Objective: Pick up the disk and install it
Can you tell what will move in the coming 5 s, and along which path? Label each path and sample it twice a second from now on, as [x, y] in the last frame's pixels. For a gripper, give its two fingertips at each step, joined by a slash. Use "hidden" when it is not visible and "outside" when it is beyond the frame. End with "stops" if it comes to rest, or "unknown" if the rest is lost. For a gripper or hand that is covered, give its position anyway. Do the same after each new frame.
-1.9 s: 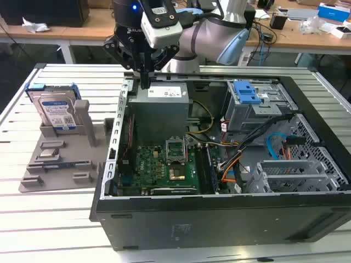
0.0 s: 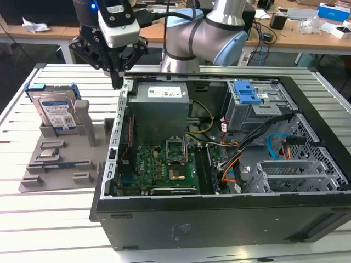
black two-finger gripper: [115, 89]/[120, 88] [104, 89]/[109, 88] [96, 89]/[101, 88] [90, 89]/[95, 88] [82, 89]/[87, 87] [73, 89]/[79, 87] [66, 89]/[71, 87] [59, 89]/[64, 87] [50, 89]/[56, 87] [42, 89]/[48, 87] [36, 89]/[42, 87]

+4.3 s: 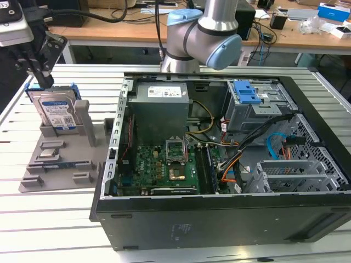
black two-finger gripper: [44, 89]/[50, 87] [38, 89]/[44, 87] [32, 89]/[38, 87] [26, 89]/[32, 87] [19, 89]/[26, 87] [15, 89]/[21, 86] [11, 89]/[17, 86] [7, 89]/[13, 86] [3, 88]/[9, 86] [0, 88]/[5, 85] [0, 86]/[2, 84]

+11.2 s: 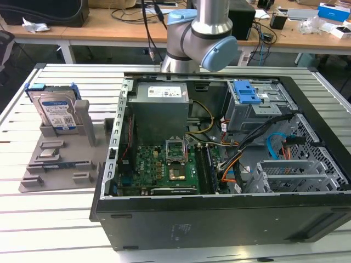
black two-finger gripper: [1, 85]/[6, 83] [2, 85]/[7, 83] [2, 85]/[8, 83] [4, 85]/[10, 83] [12, 85]/[18, 83] [14, 85]/[20, 83] stops

